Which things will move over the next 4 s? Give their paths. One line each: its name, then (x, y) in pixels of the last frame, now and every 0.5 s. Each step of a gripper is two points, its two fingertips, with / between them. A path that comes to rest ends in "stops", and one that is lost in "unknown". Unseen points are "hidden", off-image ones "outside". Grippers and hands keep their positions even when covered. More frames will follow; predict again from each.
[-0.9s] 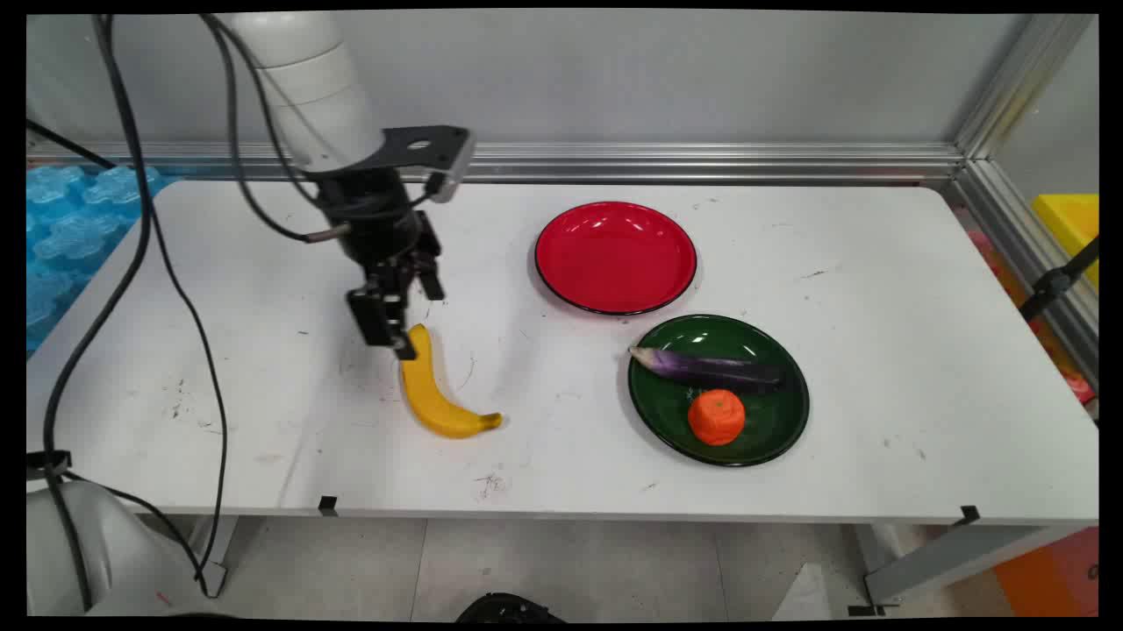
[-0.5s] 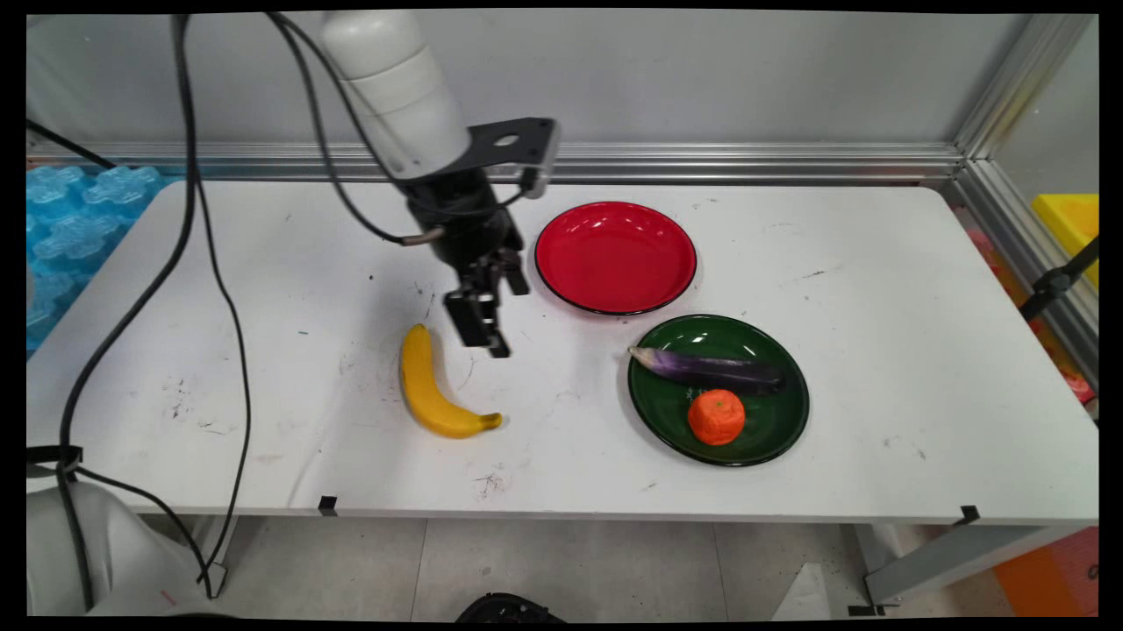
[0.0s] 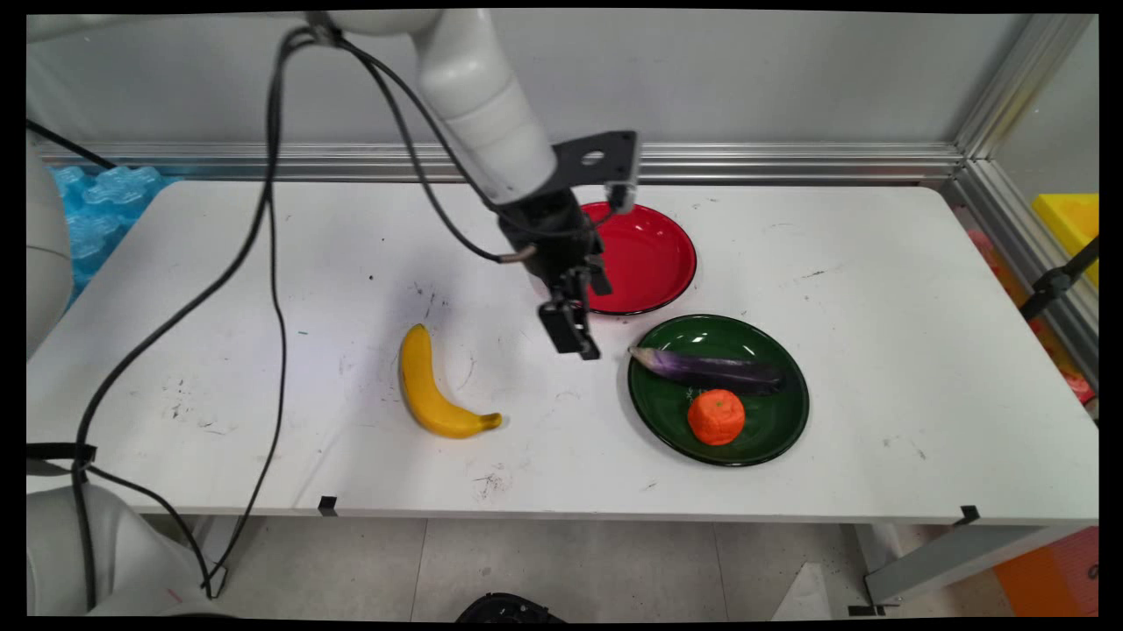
purple eggplant: (711, 370) (711, 370) (711, 370) (719, 366) (729, 362) (704, 316) (653, 271) (626, 245) (610, 224)
gripper: (591, 356)/(605, 291) (644, 374)/(660, 309) (672, 387)/(682, 332) (683, 381)/(690, 340) (692, 371)/(697, 346) (670, 328)/(676, 305) (624, 281)/(629, 259) (600, 253)/(605, 233) (585, 233)/(590, 214)

